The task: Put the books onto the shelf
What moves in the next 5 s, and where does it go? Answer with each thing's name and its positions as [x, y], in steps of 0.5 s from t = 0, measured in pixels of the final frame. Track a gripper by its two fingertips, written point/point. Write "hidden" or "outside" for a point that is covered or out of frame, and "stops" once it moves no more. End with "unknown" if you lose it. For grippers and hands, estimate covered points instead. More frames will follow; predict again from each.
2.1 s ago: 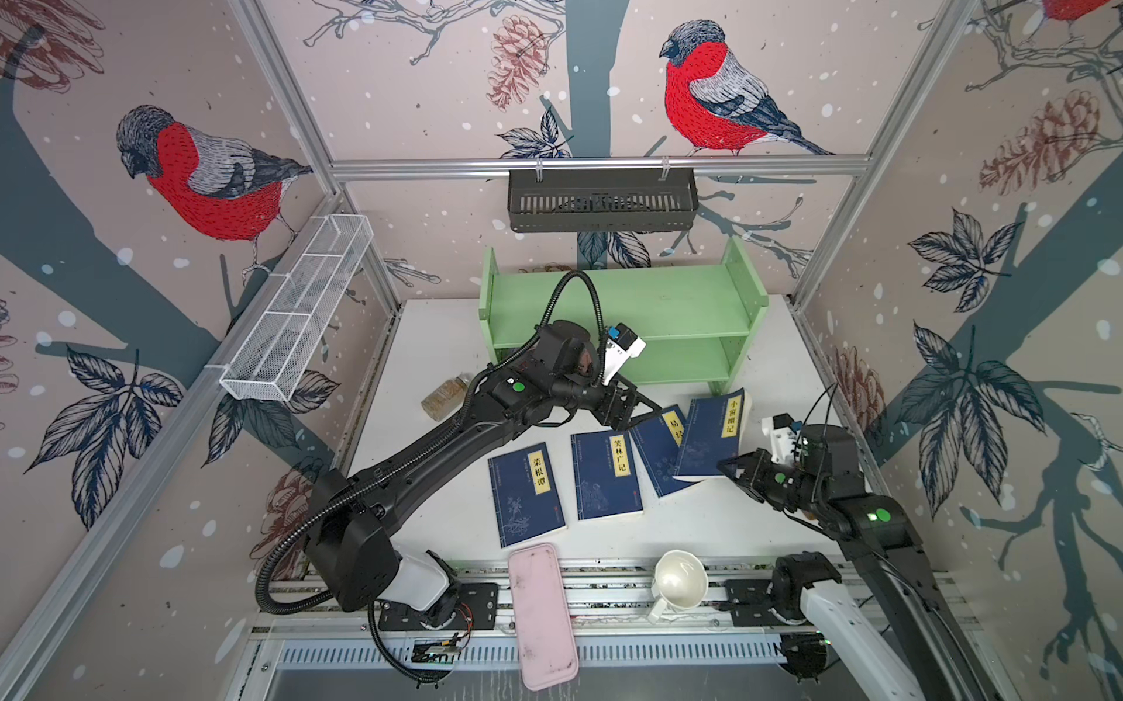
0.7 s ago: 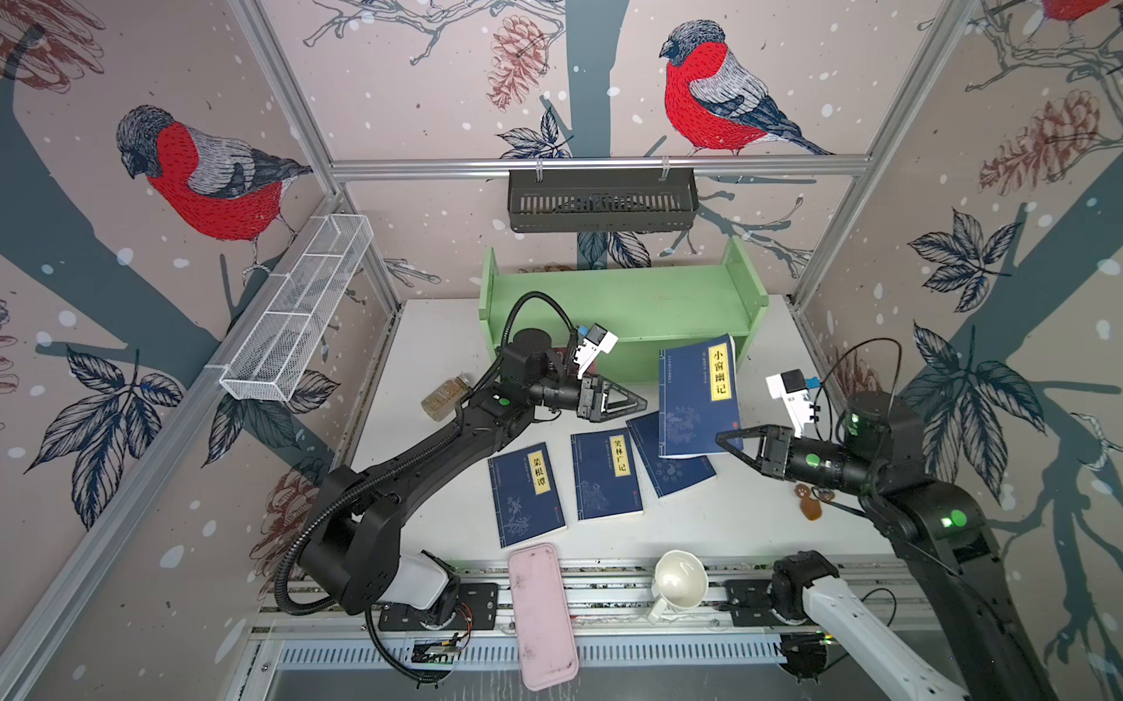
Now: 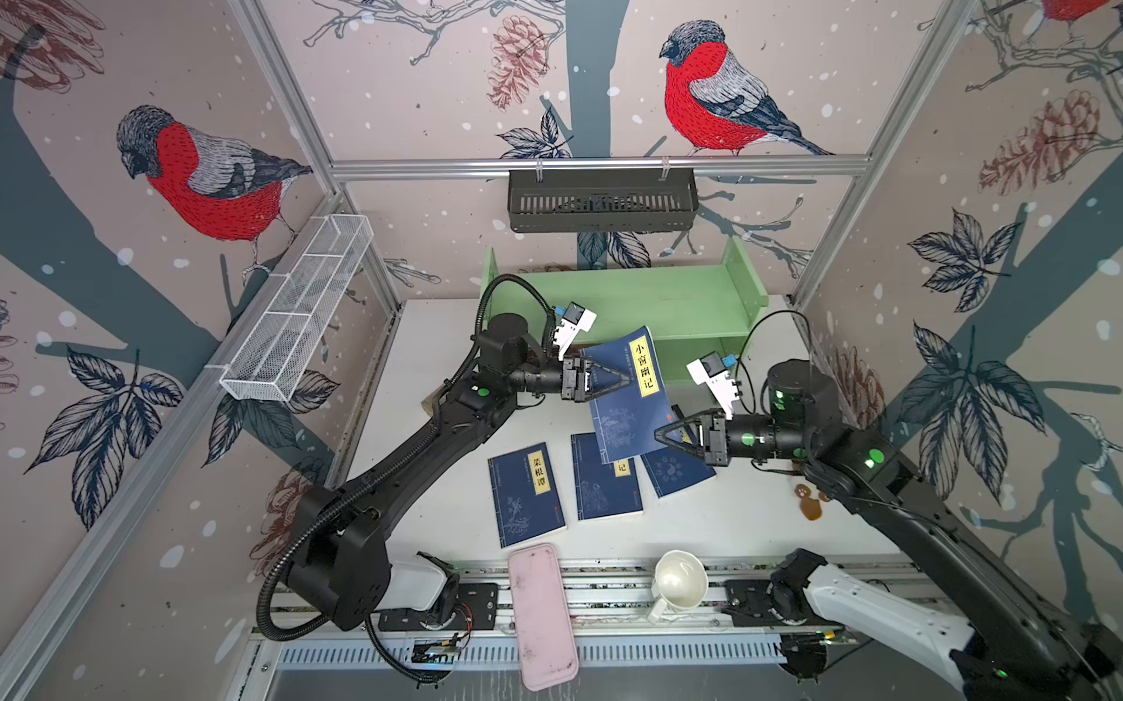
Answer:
blue book with four-character label: [628, 394] [610, 377] [591, 346] [577, 311] [570, 307] [573, 313] [590, 313] [593, 330] [595, 346] [591, 341] [588, 331]
robot's left gripper: [622, 376]/[629, 380] [602, 362]/[603, 363] [588, 331]/[589, 332] [559, 284]/[561, 285] [558, 293]/[558, 293] [557, 301]/[558, 301] [549, 312]/[561, 319] [558, 344]/[564, 354] [561, 354]/[562, 354] [556, 333]/[557, 334] [551, 334]/[552, 334]
robot's right gripper: [656, 434]/[657, 433] [655, 410]/[664, 407] [668, 389]/[675, 387] [622, 388]/[625, 380] [595, 362]/[599, 355] [585, 344]/[586, 343] [623, 341]/[623, 339] [638, 371]/[638, 369] [627, 375]/[627, 373] [626, 371]/[625, 366] [613, 362]/[613, 361]

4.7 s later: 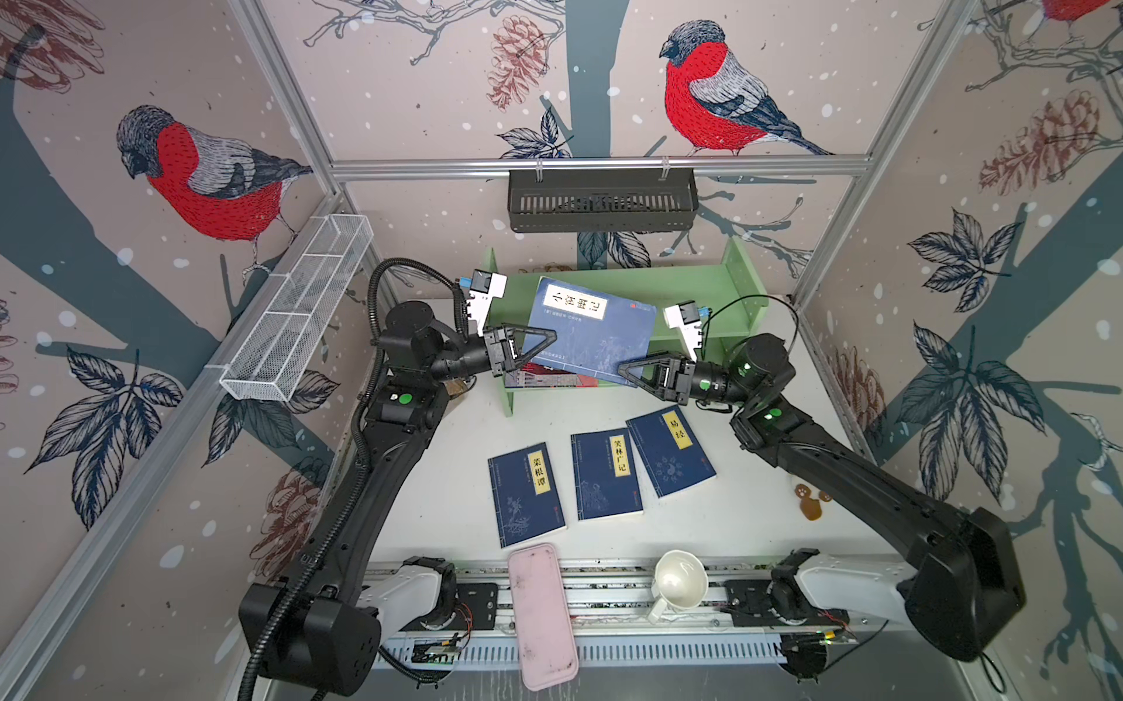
blue book with four-character label: [588, 333] [588, 329] [591, 295] [570, 302] [559, 303] [558, 305] [558, 305] [560, 308] stops
robot's left gripper: [553, 334]/[554, 334] [549, 334]/[551, 334] [506, 280]/[534, 292] [499, 288]/[531, 298] [504, 295]/[535, 305] [507, 297]/[537, 308] [509, 300]/[538, 311] [511, 303]/[539, 314] [510, 302]/[539, 313] [506, 299]/[537, 312] [471, 307]/[514, 319]
robot's right gripper: [619, 368]/[618, 364] [614, 357]/[614, 356] [615, 319]/[616, 319] [589, 323]/[590, 324] [580, 321]/[581, 322] [580, 317]/[583, 319] [583, 315]/[584, 316] [585, 308]/[589, 313] [589, 306]/[597, 313] [596, 306]/[611, 312] [601, 302]/[619, 306]

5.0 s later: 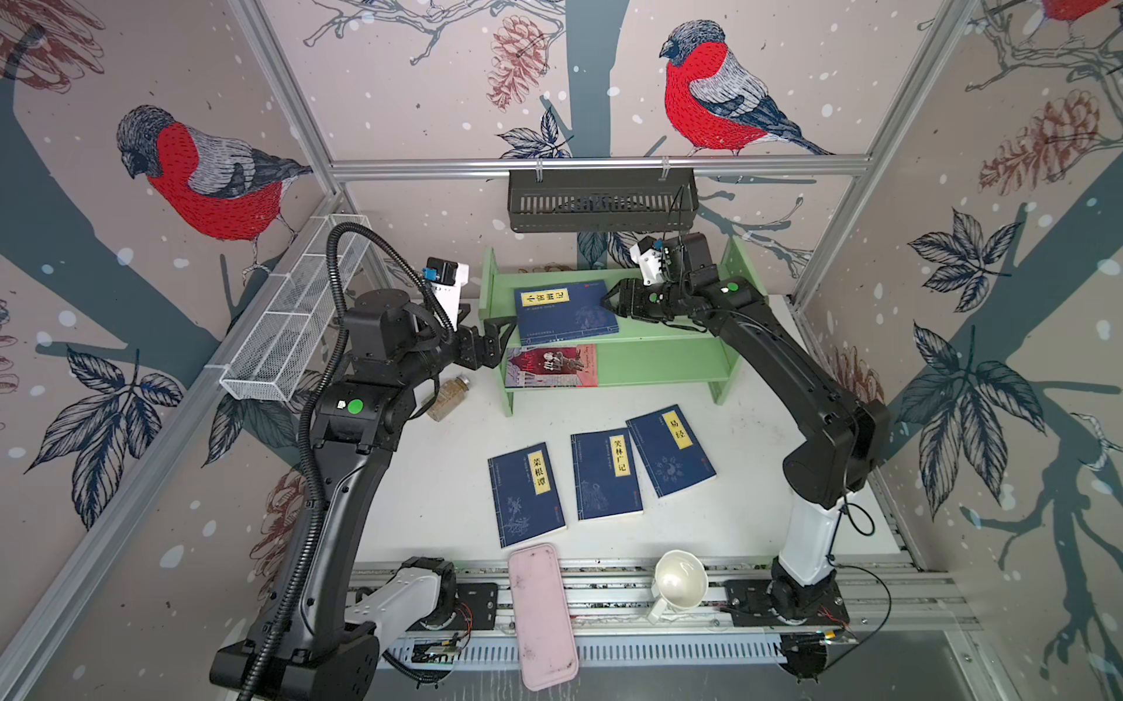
blue book with four-character label: [567, 312] [558, 314] [554, 316] [547, 317] stops
robot's left gripper: [471, 307]/[514, 319] [460, 332]/[505, 344] [470, 341]/[511, 361] [464, 342]/[505, 361] [461, 338]/[504, 356] [461, 338]/[503, 355] stops
robot's right gripper: [601, 302]/[619, 306] [584, 303]/[601, 306] [580, 306]/[598, 308] [575, 309]/[593, 311] [573, 310]/[591, 311] [571, 310]/[589, 312] [581, 306]/[601, 307] [589, 307]/[610, 308] [591, 312]/[612, 312] [579, 327]/[599, 325] [571, 346]/[582, 344]

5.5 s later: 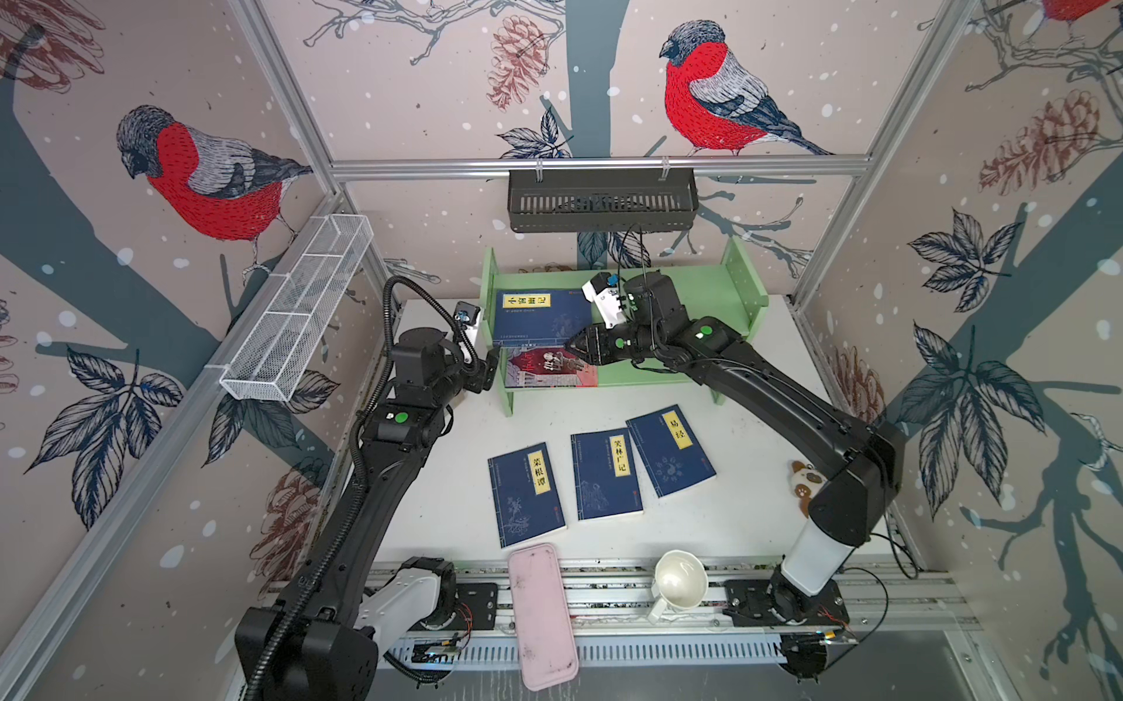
robot's left gripper: [461, 335]/[498, 348] [461, 335]/[498, 348] [462, 335]/[497, 348] [462, 336]/[495, 348] [461, 335]/[493, 347] [462, 335]/[492, 345] [461, 334]/[493, 345] [439, 309]/[490, 327] [432, 298]/[488, 314] [509, 357]/[542, 383] [535, 398]/[562, 415]
robot's right gripper: [565, 346]/[575, 344] [567, 345]/[577, 344] [568, 339]/[579, 337] [580, 330]/[592, 329] [585, 327]/[597, 326] [585, 327]/[598, 326] [585, 327]/[599, 326] [590, 320]/[604, 321] [590, 321]/[605, 322] [633, 377]/[650, 373] [678, 435]/[702, 442]

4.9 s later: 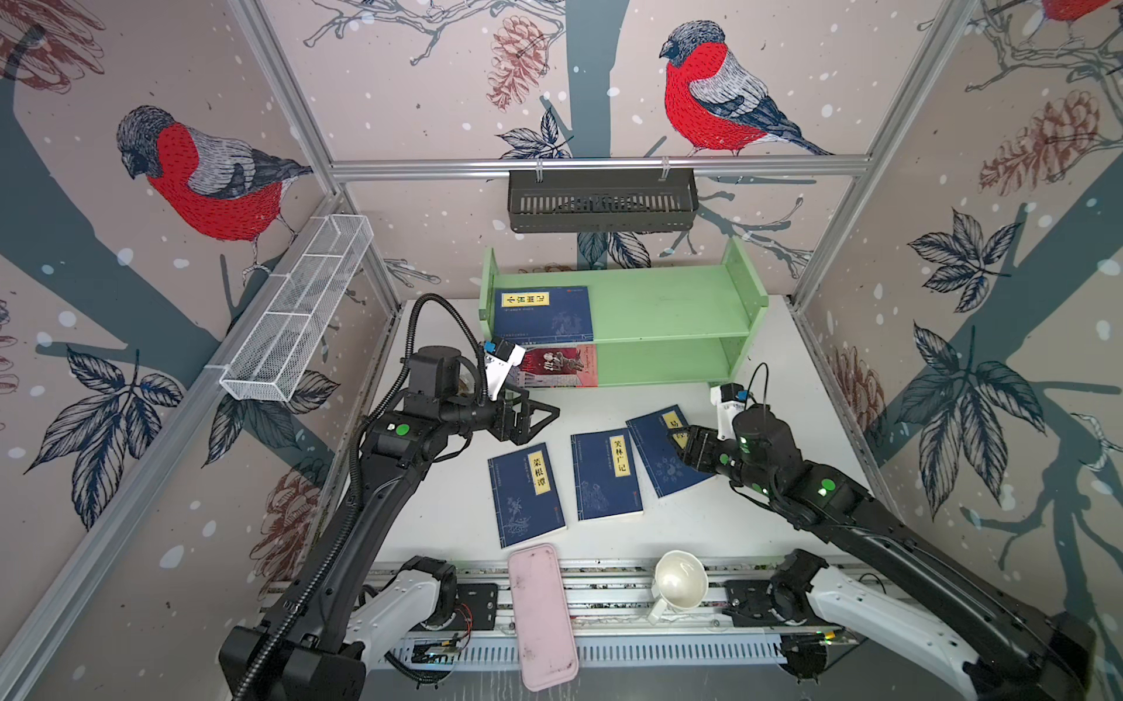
robot's left gripper: [529, 394]/[558, 411] [557, 419]/[581, 439] [576, 425]/[598, 447] [584, 407]/[607, 428] [609, 428]/[631, 451] [624, 441]/[645, 462] [642, 448]/[664, 467] [636, 445]/[663, 460] [620, 443]/[650, 459] [633, 447]/[661, 463] [640, 454]/[666, 470]
robot's right gripper: [669, 432]/[691, 436] [705, 439]/[729, 452] [700, 446]/[722, 458] [688, 452]/[705, 459] [682, 467]/[698, 474] [684, 472]/[692, 476] [692, 465]/[699, 469] [697, 458]/[705, 463] [699, 459]/[707, 464] [695, 462]/[705, 468] [693, 468]/[705, 476]

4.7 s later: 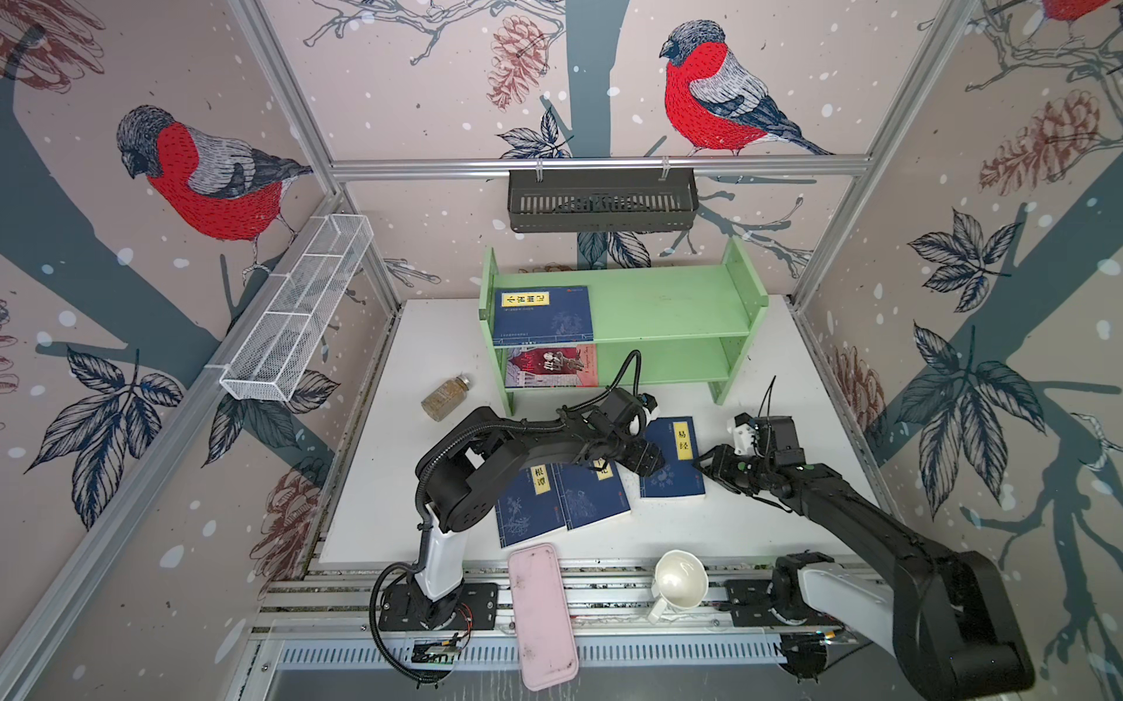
blue book with two-character label: [670, 456] [675, 457] [673, 456] [675, 450] [676, 442] [671, 437] [655, 435] [641, 417] [622, 409] [600, 352] [584, 300]
robot's left gripper: [636, 450]/[663, 465] [642, 456]/[668, 472] [643, 457]/[668, 473] [642, 459]/[667, 477] [642, 424]/[666, 447] [612, 398]/[637, 420] [586, 411]/[611, 427] [599, 413]/[616, 424] [610, 411]/[611, 412] [598, 365]/[601, 368] [563, 277]/[566, 278]
robot's right gripper: [694, 463]/[704, 470] [693, 469]/[704, 476] [691, 463]/[696, 467] [694, 464]/[696, 465] [697, 453]/[698, 454] [694, 444]/[695, 445] [680, 449]/[681, 449] [670, 428]/[670, 427] [646, 429]/[652, 425] [682, 371]/[697, 366] [655, 356]/[662, 349]

